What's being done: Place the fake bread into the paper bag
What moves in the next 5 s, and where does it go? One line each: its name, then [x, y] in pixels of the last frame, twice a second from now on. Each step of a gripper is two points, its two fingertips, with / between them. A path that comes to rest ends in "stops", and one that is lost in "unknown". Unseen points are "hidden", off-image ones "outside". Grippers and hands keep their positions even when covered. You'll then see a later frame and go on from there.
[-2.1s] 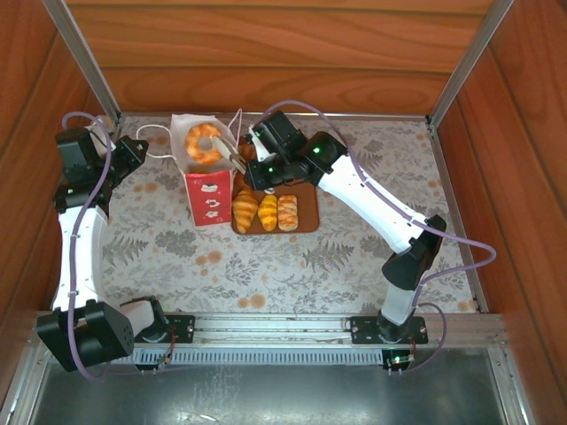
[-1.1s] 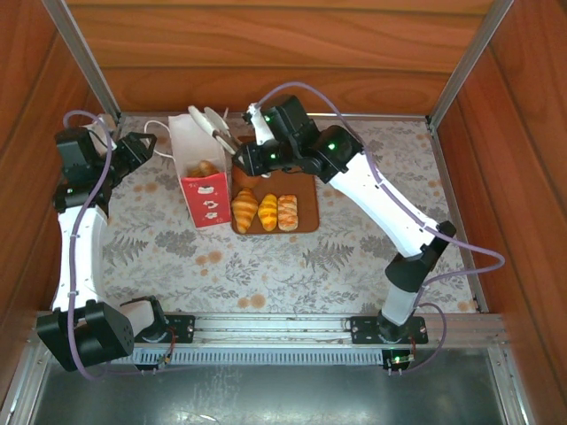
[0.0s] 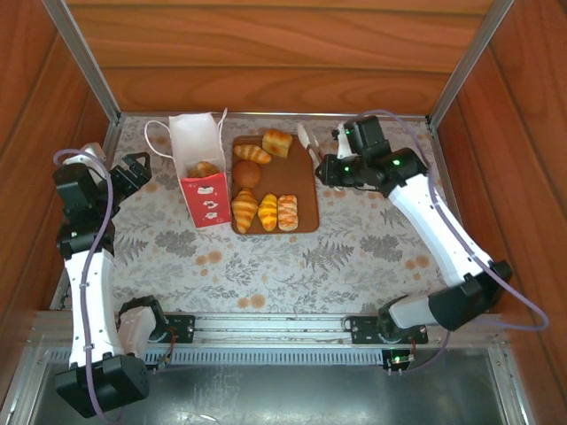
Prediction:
rectangular orange and white bread: [287, 212] [287, 212] [287, 212] [287, 212] [287, 212] [287, 212] [287, 212] [287, 208] [289, 197] [291, 184] [295, 163]
white-tipped metal tongs: [318, 158] [304, 175] [315, 174] [316, 186] [311, 203] [308, 215] [305, 219] [303, 217] [307, 209] [310, 200] [313, 184]
robot's left gripper: [122, 171]/[147, 155] [125, 174]/[148, 157] [126, 171]/[147, 152] [126, 171]/[145, 151] [125, 171]/[145, 151] [125, 171]/[144, 151] [125, 171]/[145, 151] [124, 171]/[145, 151] [121, 169]/[143, 150] [117, 166]/[140, 147] [114, 155]/[139, 138]
robot's right gripper: [316, 173]/[325, 174] [304, 188]/[312, 189] [317, 188]/[324, 189] [321, 187]/[328, 188] [316, 221]/[327, 223] [311, 227]/[323, 230] [308, 231]/[319, 233] [305, 232]/[316, 234] [309, 226]/[317, 228] [310, 214]/[318, 215] [314, 201]/[321, 202]

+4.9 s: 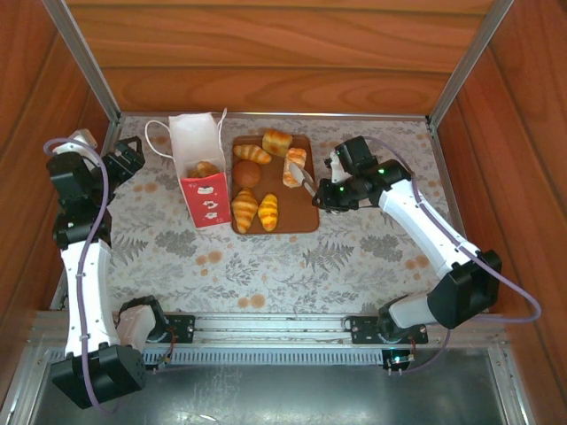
rectangular orange and white bread: [294, 167] [297, 146] [296, 122] [278, 97] [234, 81] [178, 116] [190, 141] [197, 172] stops
white-tipped metal tongs: [313, 188] [315, 171] [314, 153] [302, 136] [268, 126] [215, 147] [220, 163] [219, 165] [215, 152] [246, 132] [298, 170]
robot's left gripper: [113, 156]/[138, 139] [122, 152]/[145, 137] [143, 144]/[159, 132] [145, 136]/[148, 134] [142, 136]/[142, 136] [142, 138]/[142, 138] [143, 138]/[143, 138] [143, 138]/[143, 138] [144, 139]/[146, 138] [136, 142]/[154, 130] [120, 148]/[147, 135]
robot's right gripper: [314, 203]/[321, 204] [316, 188]/[323, 189] [315, 173]/[322, 173] [309, 160]/[316, 160] [272, 147]/[279, 144] [225, 168]/[232, 165] [229, 180]/[236, 178] [225, 183]/[238, 178] [225, 171]/[238, 166] [253, 152]/[267, 147] [304, 188]/[318, 187]

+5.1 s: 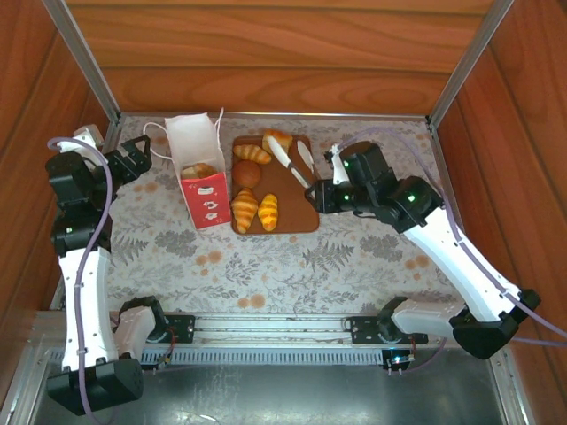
yellow striped bread roll: [268, 212] [268, 212] [268, 212] [268, 212] [268, 212] [268, 212] [273, 203] [279, 176] [286, 147] [273, 101] [221, 94]
white-tipped metal tongs: [306, 176] [301, 205] [293, 212] [287, 219] [284, 222] [284, 224] [289, 217] [296, 196] [303, 174] [297, 139] [254, 132]
robot's left gripper: [119, 150]/[147, 138] [120, 164]/[149, 152] [121, 165]/[149, 152] [121, 165]/[149, 152] [121, 165]/[149, 152] [121, 165]/[149, 152] [121, 165]/[149, 152] [120, 156]/[147, 142] [132, 149]/[153, 133] [137, 132]/[151, 120] [144, 128]/[148, 124]
robot's right gripper: [306, 195]/[320, 194] [301, 221]/[315, 220] [293, 225]/[306, 224] [289, 232]/[301, 230] [286, 235]/[297, 234] [287, 237]/[296, 236] [293, 230]/[301, 229] [303, 216]/[311, 215] [309, 195]/[317, 194] [301, 163]/[309, 161] [264, 155]/[271, 151]

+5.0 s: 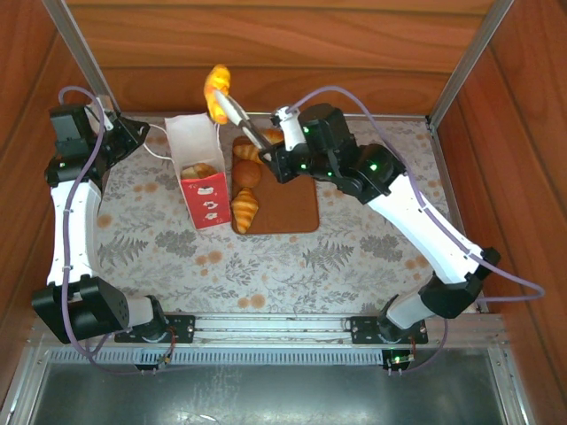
yellow striped bread roll: [217, 94] [206, 117] [195, 141] [206, 169] [209, 174] stops
white-tipped metal tongs: [251, 132] [238, 148] [225, 164] [222, 165] [220, 149] [242, 164] [271, 188] [282, 204] [271, 208] [264, 213] [263, 214]
robot's left gripper: [144, 128]/[147, 125] [142, 128]/[142, 128] [141, 131]/[141, 130] [141, 131]/[141, 130] [140, 132]/[144, 129] [127, 134]/[145, 123] [122, 155]/[149, 142] [127, 166]/[154, 155] stops
robot's right gripper: [260, 156]/[268, 153] [230, 171]/[237, 167] [233, 183]/[240, 179] [231, 182]/[242, 175] [228, 171]/[240, 165] [257, 146]/[270, 139] [300, 192]/[313, 191] [278, 219]/[290, 220] [269, 220]/[281, 221] [266, 226]/[278, 227] [263, 227]/[274, 227]

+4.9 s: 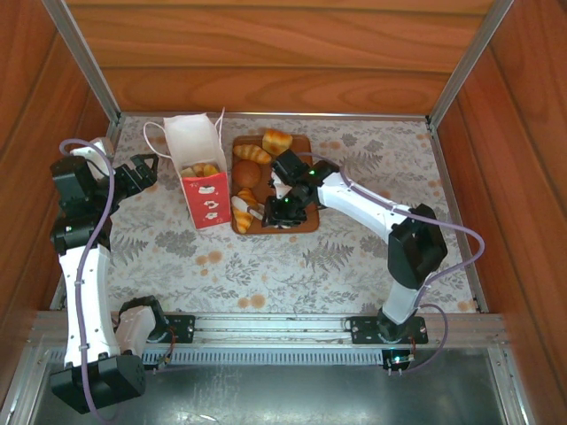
large croissant: [245, 210] [244, 210] [267, 194] [292, 171] [299, 143] [294, 121] [274, 92] [220, 91] [189, 114] [191, 133] [203, 140]
white-tipped metal tongs: [262, 213] [264, 215] [289, 205] [311, 187] [320, 166] [317, 152] [305, 131] [260, 127] [226, 142] [222, 154] [230, 159]
robot's left gripper: [128, 168]/[155, 157] [128, 168]/[155, 157] [122, 166]/[150, 154] [122, 156]/[146, 140] [134, 162]/[153, 146] [147, 158]/[156, 149] [151, 149]/[152, 148] stops
robot's right gripper: [263, 226]/[275, 227] [266, 228]/[275, 228] [290, 217]/[298, 218] [314, 204]/[322, 206] [320, 187]/[328, 187] [319, 174]/[327, 174] [312, 156]/[319, 155] [266, 147]/[272, 143] [236, 161]/[243, 156] [242, 176]/[249, 170] [249, 178]/[256, 172]

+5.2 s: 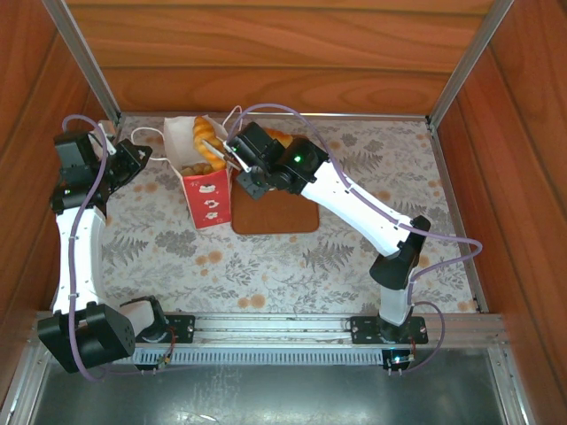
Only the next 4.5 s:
large croissant: [208, 143] [209, 154] [211, 164] stops
white-tipped metal tongs: [233, 161] [230, 155] [227, 149] [273, 121] [288, 151] [284, 193] [274, 198] [266, 191] stops
robot's left gripper: [149, 149]/[150, 149] [149, 149]/[150, 149] [150, 149]/[150, 148] [132, 149]/[153, 135] [119, 154]/[146, 139] [113, 153]/[141, 138] stops
robot's right gripper: [249, 178]/[257, 171] [247, 176]/[258, 167] [241, 171]/[252, 162] [283, 146]/[296, 139] [308, 193]/[320, 188] [293, 210]/[302, 204] [285, 214]/[296, 206] [278, 206]/[289, 198] stops

